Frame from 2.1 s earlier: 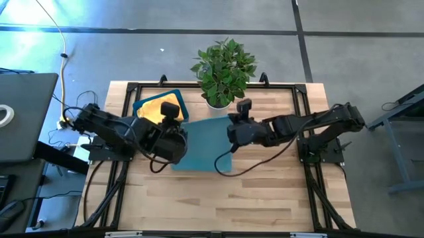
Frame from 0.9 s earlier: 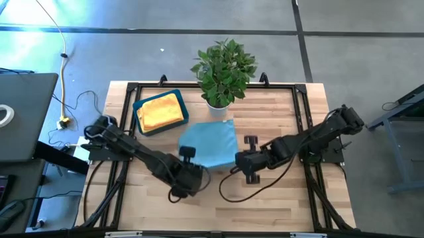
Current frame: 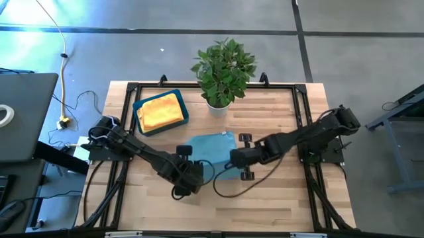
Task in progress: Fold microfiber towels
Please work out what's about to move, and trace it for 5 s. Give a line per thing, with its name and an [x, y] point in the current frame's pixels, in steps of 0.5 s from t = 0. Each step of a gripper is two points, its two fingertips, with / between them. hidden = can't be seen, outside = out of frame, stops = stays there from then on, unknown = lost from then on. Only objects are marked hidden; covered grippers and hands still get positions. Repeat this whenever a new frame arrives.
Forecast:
blue microfiber towel: [209, 158] [209, 156] [209, 155] [208, 153] [208, 152] [209, 151] [211, 154] [214, 158] [218, 162] [221, 162] [222, 162]
robot's left gripper: [190, 169]/[190, 169] [185, 151]/[185, 151] [187, 142]/[187, 142] [189, 136]/[189, 137] [179, 126]/[180, 131] [173, 141]/[174, 147] [196, 156]/[196, 161] [187, 160]/[187, 165] [188, 180]/[189, 184] [193, 174]/[194, 179] [188, 175]/[189, 180]
robot's right gripper: [236, 159]/[236, 159] [228, 145]/[228, 145] [228, 139]/[228, 139] [229, 137]/[229, 134] [229, 144]/[230, 138] [232, 154]/[233, 149] [239, 160]/[239, 154] [241, 160]/[240, 155] [242, 156]/[242, 150] [245, 151]/[248, 147] [245, 154]/[252, 151]

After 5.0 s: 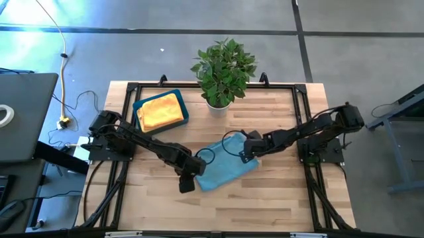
blue microfiber towel: [222, 162] [222, 162] [224, 162] [243, 158] [241, 159] [236, 162] [231, 164] [229, 166] stops
robot's left gripper: [188, 175]/[189, 180] [188, 175]/[189, 180] [187, 175]/[189, 180] [188, 174]/[189, 179] [192, 168]/[194, 173] [189, 164]/[190, 169] [183, 162]/[183, 168] [181, 161]/[180, 167] [178, 164]/[178, 170] [190, 167]/[192, 173] [202, 171]/[208, 175]
robot's right gripper: [245, 154]/[252, 151] [241, 157]/[246, 154] [248, 156]/[248, 155] [265, 150]/[266, 150] [258, 151]/[258, 151] [241, 160]/[241, 160] [230, 168]/[230, 168] [220, 172]/[222, 171] [223, 176]/[228, 170] [252, 164]/[256, 157] [263, 166]/[266, 160]

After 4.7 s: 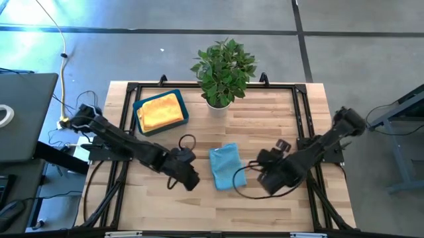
robot's left gripper: [194, 168]/[198, 174] [211, 169]/[217, 172] [212, 165]/[219, 167] [212, 164]/[219, 166] [212, 167]/[219, 168] [206, 168]/[214, 169] [209, 168]/[216, 169] [213, 164]/[220, 166] [218, 159]/[224, 162] [220, 159]/[220, 159] [217, 157]/[218, 157]
robot's right gripper: [262, 160]/[266, 154] [267, 167]/[270, 162] [271, 170]/[271, 165] [271, 173]/[270, 168] [268, 167]/[265, 163] [264, 138]/[266, 133] stops

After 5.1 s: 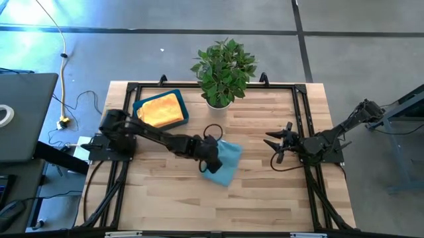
blue microfiber towel: [222, 162] [189, 143] [173, 125] [165, 116] [163, 112] [162, 110] [163, 118] [162, 115] stops
robot's left gripper: [215, 155]/[215, 155] [189, 137]/[189, 137] [170, 118]/[170, 118] [163, 104]/[163, 104] [161, 97]/[161, 97] [163, 104]/[163, 104] [165, 117]/[165, 117] [162, 109]/[162, 109] [158, 99]/[158, 99] [154, 93]/[158, 98] [157, 90]/[163, 95]

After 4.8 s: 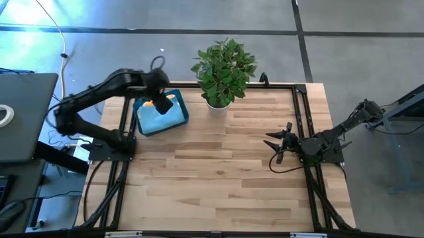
robot's left gripper: [157, 93]/[162, 98] [160, 97]/[165, 102] [170, 108]/[174, 113] [177, 122]/[179, 128] [176, 121]/[178, 127] [166, 113]/[167, 120] [156, 111]/[157, 118] [163, 117]/[164, 123] [167, 122]/[167, 127] stops

